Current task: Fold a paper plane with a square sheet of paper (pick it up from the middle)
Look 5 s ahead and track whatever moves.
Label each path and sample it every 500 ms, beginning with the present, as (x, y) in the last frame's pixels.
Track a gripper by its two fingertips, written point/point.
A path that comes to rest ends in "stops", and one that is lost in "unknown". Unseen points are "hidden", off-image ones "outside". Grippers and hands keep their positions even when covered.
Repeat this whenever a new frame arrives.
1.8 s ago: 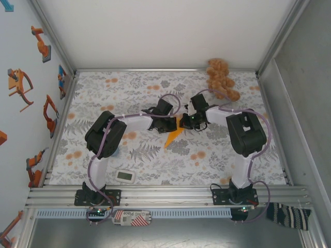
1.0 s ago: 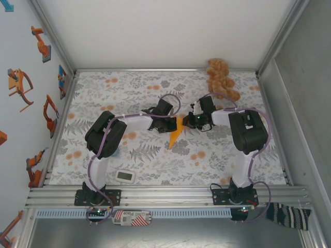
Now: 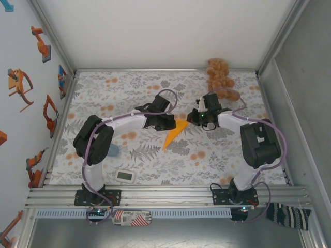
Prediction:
orange paper plane: (175, 130) (174, 130) (173, 130) (174, 129) (175, 128) (174, 129) (172, 131) (170, 132) (171, 132) (173, 132) (155, 120)
robot's left gripper: (174, 127)/(175, 127) (173, 134)/(173, 134) (171, 137)/(172, 137) (170, 138)/(171, 138) (171, 137)/(171, 137) (164, 127)/(171, 127) (125, 131)/(142, 127) (119, 134)/(137, 131) (120, 134)/(137, 131) (119, 134)/(136, 130) (108, 136)/(124, 129)
robot's right gripper: (187, 120)/(187, 120) (178, 131)/(178, 131) (177, 131)/(177, 131) (178, 126)/(178, 126) (188, 114)/(188, 114) (192, 112)/(194, 113) (173, 125)/(182, 127) (170, 126)/(177, 128) (175, 127)/(179, 129) (179, 126)/(179, 126) (160, 115)/(160, 115)

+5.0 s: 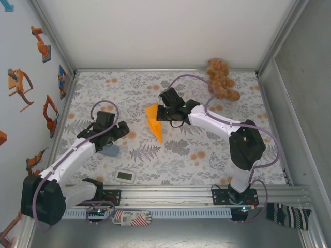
orange paper plane: (155, 120) (154, 126) (156, 130) (160, 131) (160, 132) (161, 132) (161, 128) (162, 128) (161, 128) stops
robot's left gripper: (108, 136)/(124, 129) (114, 135)/(129, 127) (133, 135)/(145, 129) (149, 130)/(154, 127) (154, 128)/(156, 127) (155, 128)/(155, 128) (152, 125)/(153, 125) stops
robot's right gripper: (160, 115)/(160, 115) (157, 121)/(157, 121) (164, 125)/(165, 125) (167, 125)/(167, 125) (167, 126)/(167, 126) (166, 128)/(168, 129) (169, 126)/(169, 126) (173, 127)/(174, 127) (173, 125)/(178, 128) (157, 133)/(164, 134) (152, 136)/(159, 136)

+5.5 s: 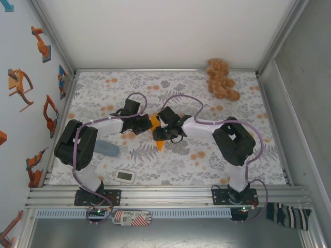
orange paper plane: (159, 130) (159, 130) (164, 127) (174, 121) (175, 118) (175, 118) (175, 112) (175, 107) (175, 104) stops
robot's left gripper: (152, 127)/(152, 126) (152, 127)/(152, 127) (149, 128)/(153, 126) (125, 126)/(139, 119) (120, 130)/(136, 123) (121, 132)/(137, 124) (121, 132)/(137, 125) (122, 132)/(137, 125) (122, 133)/(138, 126) (122, 129)/(138, 122) (112, 122)/(129, 115)
robot's right gripper: (155, 137)/(161, 136) (158, 136)/(161, 135) (161, 137)/(162, 137) (175, 127)/(175, 127) (175, 124)/(178, 124) (175, 125)/(178, 124) (175, 118)/(178, 117) (173, 112)/(179, 112) (173, 110)/(180, 110) (175, 109)/(182, 109) (179, 100)/(189, 99)

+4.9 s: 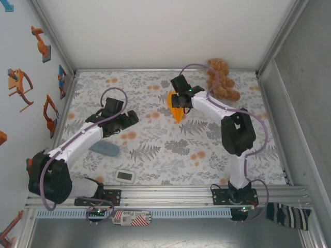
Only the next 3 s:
robot's left gripper: (117, 126)/(133, 119) (84, 124)/(102, 115) (83, 124)/(101, 120) (91, 120)/(108, 118) (91, 116)/(108, 115) stops
robot's right gripper: (176, 102)/(184, 102) (216, 100)/(237, 104) (237, 119)/(255, 126) (231, 116)/(249, 121) (227, 116)/(244, 119) stops

